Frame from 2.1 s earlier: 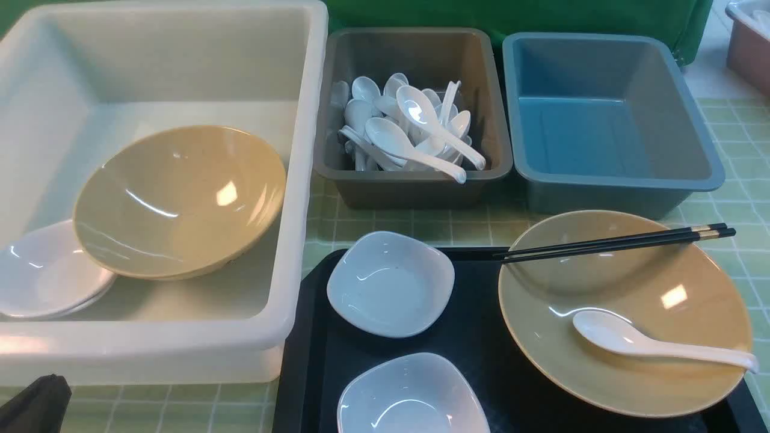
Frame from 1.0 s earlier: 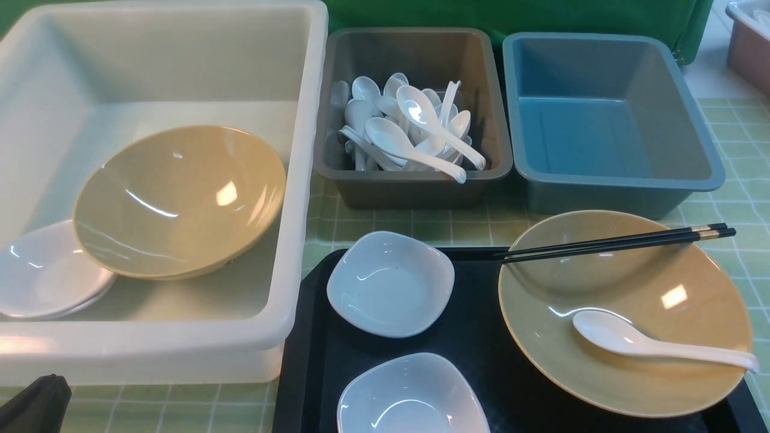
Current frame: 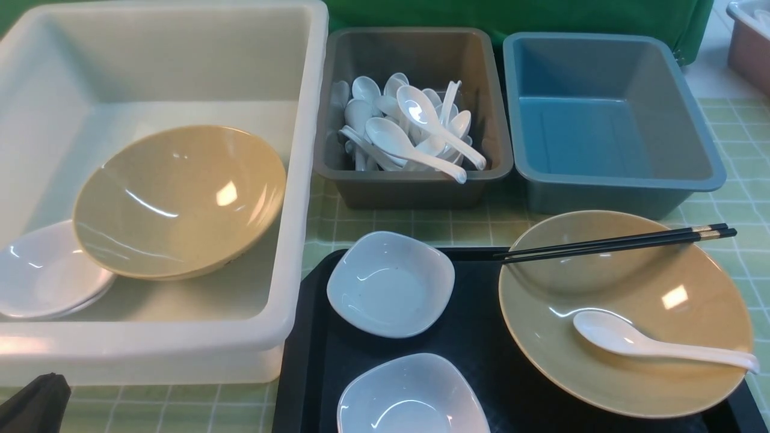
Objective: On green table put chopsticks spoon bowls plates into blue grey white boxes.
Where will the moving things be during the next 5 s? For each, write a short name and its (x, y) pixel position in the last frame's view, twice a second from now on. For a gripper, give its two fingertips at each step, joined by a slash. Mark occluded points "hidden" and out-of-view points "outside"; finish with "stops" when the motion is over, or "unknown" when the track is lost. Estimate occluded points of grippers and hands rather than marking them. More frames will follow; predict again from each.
black chopstick: (610, 241) (610, 241) (610, 241) (610, 241) (610, 241) (610, 241) (610, 239) (611, 235) (635, 196) (600, 76) (547, 101)
black chopstick: (618, 247) (618, 247) (618, 247) (618, 247) (618, 247) (618, 247) (619, 245) (621, 240) (644, 199) (615, 77) (577, 114)
robot's left gripper: (54, 385)/(54, 385) outside outside outside (55, 125)/(55, 125) (238, 222)/(239, 222) (272, 242)/(272, 242) (297, 259)/(297, 259) (308, 258)/(308, 259) (335, 197)/(335, 197) (341, 226)/(341, 226)
robot's right gripper: outside outside outside outside (765, 212)/outside (629, 231)/(644, 205) (611, 266)/(605, 227) (576, 241)/(575, 219) (591, 182)/(592, 173) (607, 31)/(615, 30) (586, 99)/(626, 96)

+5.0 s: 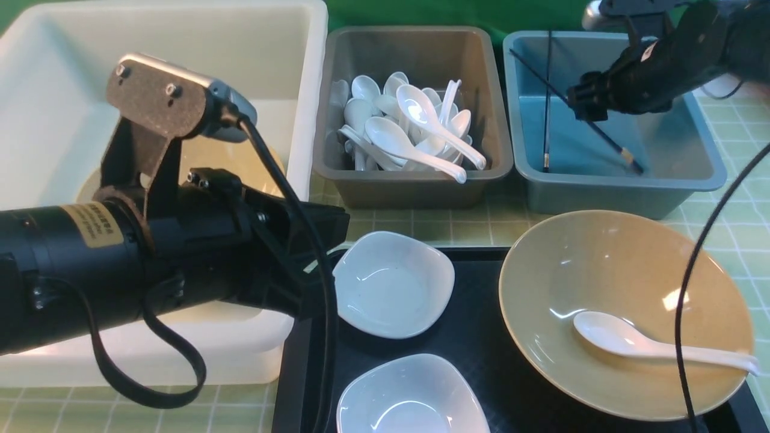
black chopstick: (577, 112) (574, 141) stops
white soup spoon: (657, 343) (657, 343) (657, 343) (642, 321) (565, 211) (488, 102) (453, 75) (446, 105) (442, 123) (442, 123) hidden
large tan bowl: (624, 314) (624, 314) (624, 314) (624, 314) (624, 314) (624, 314) (624, 314) (624, 314) (624, 314) (617, 318) (524, 235)
robot's left gripper: (341, 226)/(341, 226) (346, 227)/(346, 227) (363, 231)/(363, 231) (361, 247)/(361, 247) (361, 247)/(361, 247) (364, 234)/(364, 234) (361, 245)/(361, 246) (396, 252)/(405, 258) (458, 240)/(506, 269) (515, 285)/(538, 298) (488, 180)/(489, 181)
robot's right gripper: (583, 101)/(622, 98) (678, 83)/(725, 61) (654, 315)/(671, 270) (661, 364)/(674, 323) (635, 286)/(640, 275) (486, 78)/(498, 74) (429, 64)/(476, 51) outside (723, 195)/(725, 194) outside (732, 227)/(733, 224)

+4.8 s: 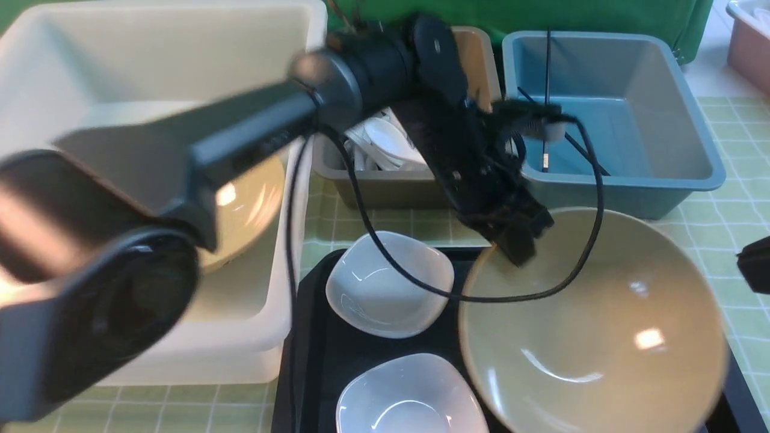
large tan bowl: (593, 330) (420, 94) (227, 140) (161, 178) (159, 203) (141, 212) stops
large tan bowl: (179, 202) (179, 202) (179, 202) (178, 204) (165, 213) (147, 223) stops
small white dish: (413, 411) (413, 411) (413, 411) (413, 411) (413, 411) (413, 411) (413, 411) (413, 411) (416, 395) (420, 379) hidden
robot's left gripper: (529, 263)/(530, 264) (322, 26)/(323, 26) (67, 172)/(69, 172) (76, 201)/(79, 199) (84, 224)/(139, 205) outside/(44, 104) (291, 233)/(327, 270) (370, 342)/(392, 384) (376, 386)/(391, 411) (390, 386)/(391, 388) (152, 130)/(153, 130)
robot's right gripper: (760, 232)/(762, 229) (716, 219)/(718, 214) (620, 170)/(621, 166) (612, 179)/(614, 172) (611, 190)/(613, 182) (610, 205)/(613, 195) (610, 212)/(613, 200) stops

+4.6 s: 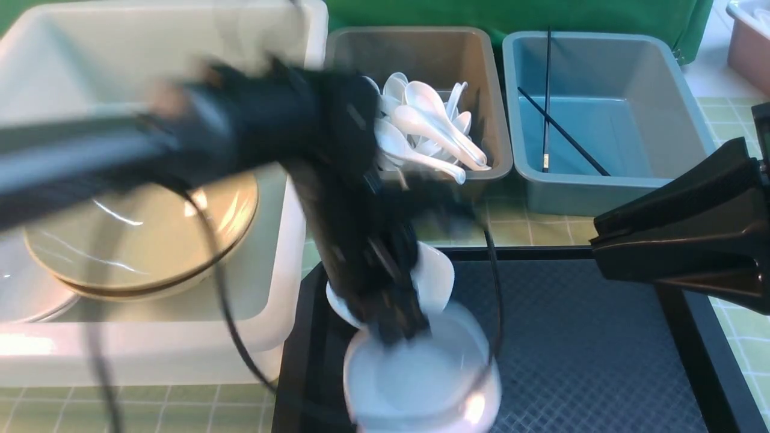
large tan bowl: (141, 212) (141, 212) (142, 212) (152, 209) (177, 203) (182, 202) (182, 202) (179, 203) stops
large tan bowl: (147, 223) (147, 223) (148, 223) (157, 220) (179, 213) (183, 212) (183, 212) (180, 212) stops
small white dish: (421, 375) hidden hidden (0, 224) (21, 229) (17, 245) (22, 250) (26, 255) (22, 264) stops
robot's left gripper: (391, 352)/(392, 354) (27, 109)/(30, 109) outside outside outside outside outside outside/(26, 231) outside (166, 110)/(220, 105) (362, 206)/(398, 227)

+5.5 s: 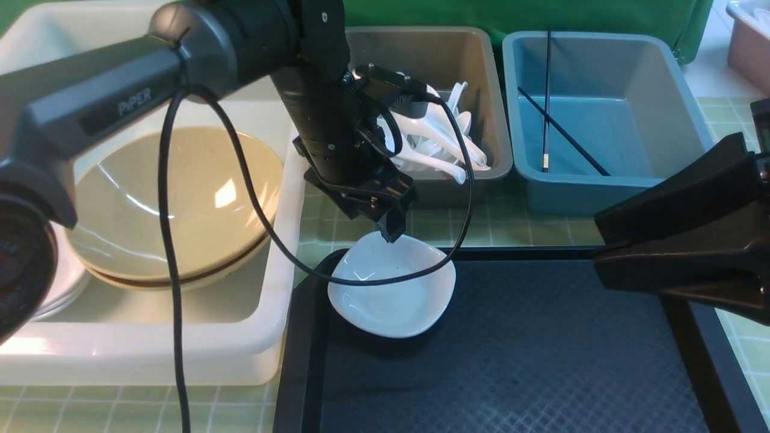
small white dish: (391, 284) (391, 284) (391, 284) (391, 284) (418, 300) (460, 321) (474, 322) (475, 324) (475, 325) (476, 324) (482, 318)
robot's left gripper: (362, 219)/(393, 240) (385, 226)/(413, 259) (376, 237)/(409, 267) (359, 242)/(393, 268) (361, 262)/(394, 286) (422, 289)/(423, 289) (429, 273)/(430, 273) (431, 297)/(432, 298) (422, 297)/(445, 304) (438, 295)/(453, 301) (455, 293)/(456, 294)

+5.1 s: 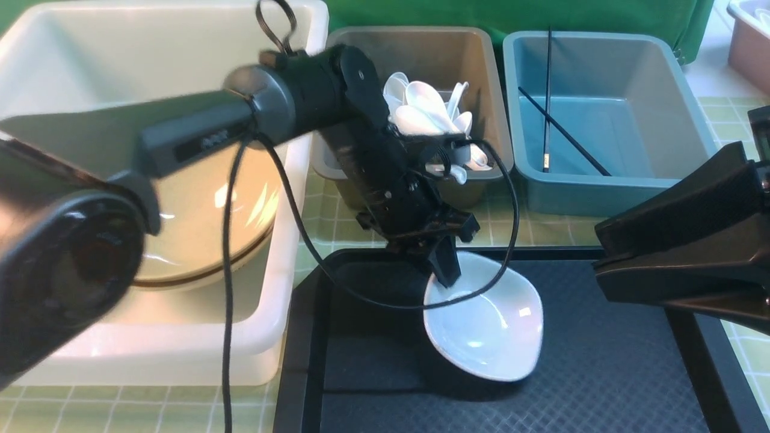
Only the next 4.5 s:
small white dish: (484, 316) (362, 148) (154, 157) (0, 226) (5, 246) (17, 255) (22, 259) stops
robot's left gripper: (452, 287)/(453, 288) (319, 121)/(321, 121) outside outside outside outside outside (145, 113)/(192, 115) (250, 138)/(250, 138) (210, 403)/(210, 403)
robot's right gripper: (610, 238)/(615, 206) (610, 238)/(615, 206) (610, 233)/(615, 201) (594, 207)/(599, 175) (579, 202)/(584, 172) (579, 215)/(583, 184) (580, 224)/(582, 192) (624, 148)/(642, 131) outside outside

